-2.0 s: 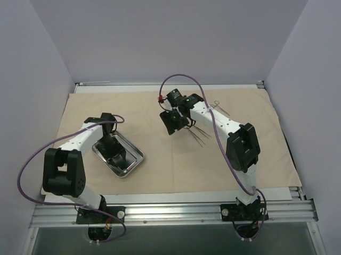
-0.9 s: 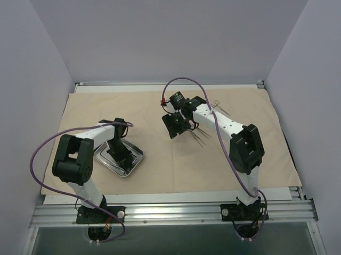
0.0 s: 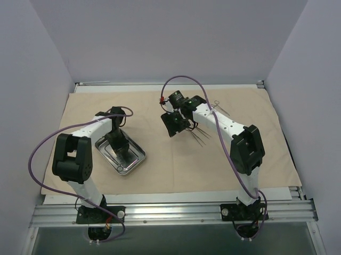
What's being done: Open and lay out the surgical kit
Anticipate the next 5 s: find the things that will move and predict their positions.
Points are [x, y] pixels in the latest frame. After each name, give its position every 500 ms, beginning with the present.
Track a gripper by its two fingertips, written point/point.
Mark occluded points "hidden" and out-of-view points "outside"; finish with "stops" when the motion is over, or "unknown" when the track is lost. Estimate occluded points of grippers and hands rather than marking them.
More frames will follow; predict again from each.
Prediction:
steel surgical scissors: [114, 160] [114, 160] [114, 160] [114, 160] [114, 160] [115, 159] [116, 158] [116, 149] [118, 143] [124, 136] [131, 132]
robot's left gripper: [122, 156]/[126, 154] [123, 162]/[126, 160] [121, 161]/[125, 159] [119, 160]/[124, 157] [121, 165]/[126, 162] [124, 166]/[128, 164] [127, 161]/[127, 161] [125, 151]/[125, 151] [126, 146]/[126, 146] [132, 139]/[132, 139] [138, 137]/[138, 137]
robot's right gripper: [170, 136]/[178, 132] [170, 136]/[178, 131] [170, 136]/[178, 131] [175, 130]/[183, 126] [177, 132]/[185, 129] [177, 133]/[186, 129] [177, 133]/[186, 129] [175, 130]/[183, 126] [165, 128]/[174, 125] [142, 116]/[151, 117] [129, 122]/[137, 124]

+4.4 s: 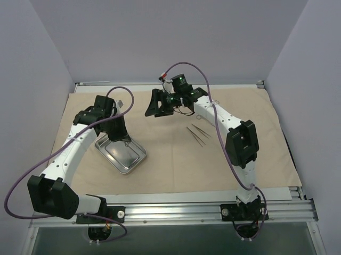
steel surgical scissors: [123, 137] [129, 133] [139, 124] [149, 114] [158, 104] [160, 106] [158, 114] [158, 122] [161, 133] [163, 139] hidden
robot's left gripper: [131, 140]/[131, 140] [137, 137]/[137, 137] [140, 137]/[140, 137] [130, 131]/[141, 130] [145, 124]/[153, 123] [154, 118]/[159, 117] [159, 118]/[159, 118] [155, 133]/[155, 133] [159, 142]/[159, 142] [164, 148]/[164, 148] [167, 151]/[167, 151]
robot's right gripper: [145, 115]/[154, 116] [129, 121]/[137, 124] [129, 123]/[130, 123] [139, 117]/[140, 118] [156, 93]/[156, 94] [158, 95]/[158, 96] [157, 96]/[157, 97] [170, 112]/[180, 104] [168, 133]/[166, 117] [173, 145]/[167, 133] [174, 144]/[171, 137]

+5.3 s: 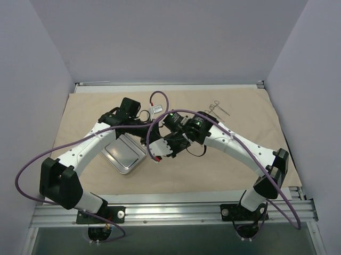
robot's left gripper: [167, 149]/[167, 149] [152, 138]/[156, 136] [136, 131]/[142, 128] [137, 133]/[143, 129] [137, 138]/[143, 133] [137, 138]/[143, 133] [137, 138]/[142, 133] [136, 138]/[142, 133] stops
robot's right gripper: [176, 145]/[174, 142] [186, 135]/[185, 132] [210, 105]/[211, 102] [221, 100]/[222, 97] [226, 101]/[227, 98] [228, 103]/[230, 101] [228, 103]/[230, 101] [229, 105]/[231, 102] [231, 104]/[233, 102] [229, 104]/[232, 101] [227, 103]/[232, 98]

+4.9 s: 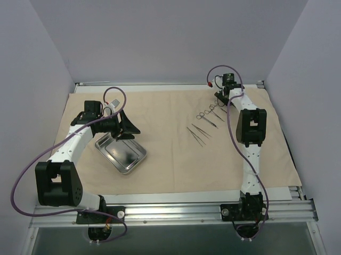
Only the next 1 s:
robot's right gripper: [228, 103]/[232, 99] [208, 94]/[226, 86] [190, 131]/[210, 131]

